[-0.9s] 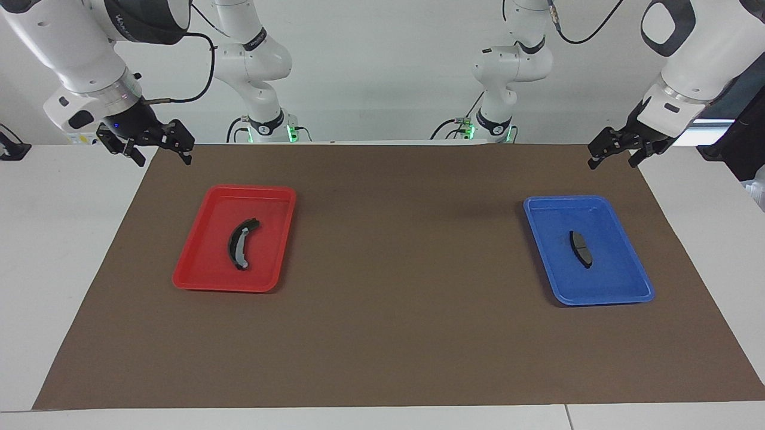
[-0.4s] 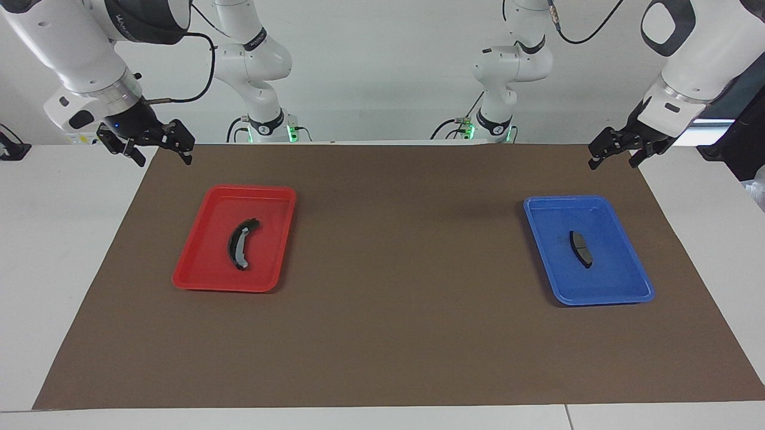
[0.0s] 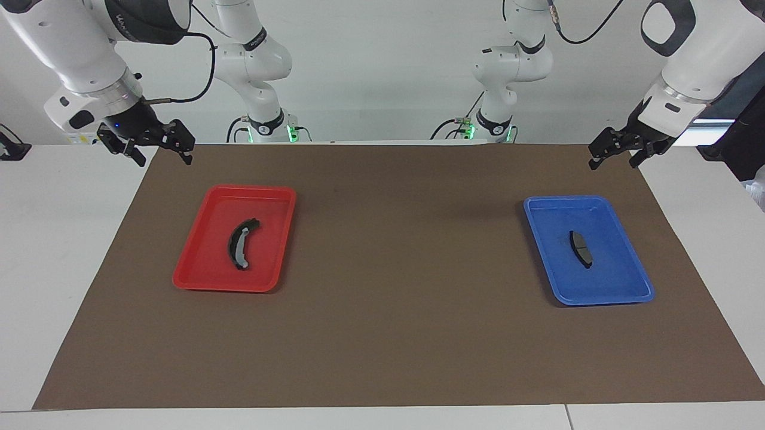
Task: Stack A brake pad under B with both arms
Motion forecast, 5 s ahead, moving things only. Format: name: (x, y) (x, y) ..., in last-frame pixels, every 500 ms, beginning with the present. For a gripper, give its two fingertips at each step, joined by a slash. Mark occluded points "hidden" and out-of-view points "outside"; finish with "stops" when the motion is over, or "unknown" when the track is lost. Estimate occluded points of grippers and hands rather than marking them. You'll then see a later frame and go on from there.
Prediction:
small dark brake pad: (581, 248) (581, 248) (581, 248) (581, 248) (581, 248) (581, 248) (581, 248) (584, 248) (546, 248) (483, 247) (419, 249)
robot's left gripper: (596, 166)/(633, 164) (600, 171)/(638, 168) (597, 188)/(634, 185) (587, 224)/(620, 222) (577, 245)/(607, 242) (572, 247)/(599, 244) (570, 247)/(593, 245) (576, 247)/(589, 247) (557, 243)/(571, 244) (470, 243)/(483, 243) (409, 246)/(422, 246)
robot's right gripper: (144, 163)/(187, 161) (145, 173)/(188, 171) (185, 208)/(224, 205) (206, 238)/(241, 235) (214, 244)/(248, 241) (220, 246)/(250, 244) (224, 246)/(248, 245) (231, 244)/(247, 243) (228, 238)/(245, 236) stops

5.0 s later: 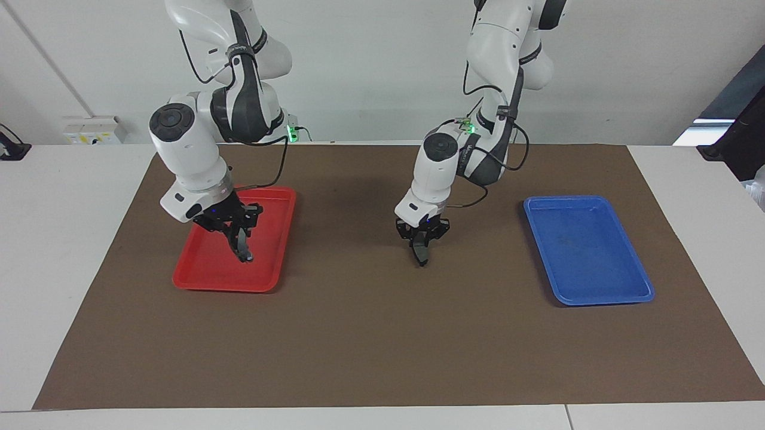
curved black and grey brake shoe: (243, 237) (243, 237) (308, 228) (378, 237) (409, 243) stops
robot's left gripper: (411, 246)/(424, 246) (398, 250)/(422, 250) (465, 248)/(497, 245) (561, 219)/(597, 219) (606, 177)/(643, 176) (605, 165)/(642, 165) stops
robot's right gripper: (230, 237)/(247, 235) (230, 237)/(247, 235) (289, 228)/(306, 227) (378, 232)/(394, 231) (399, 247)/(413, 246) (394, 248)/(409, 246) (393, 250)/(408, 247) (393, 251)/(407, 249) (390, 250)/(415, 245) (345, 229)/(382, 227) (219, 179)/(262, 182)

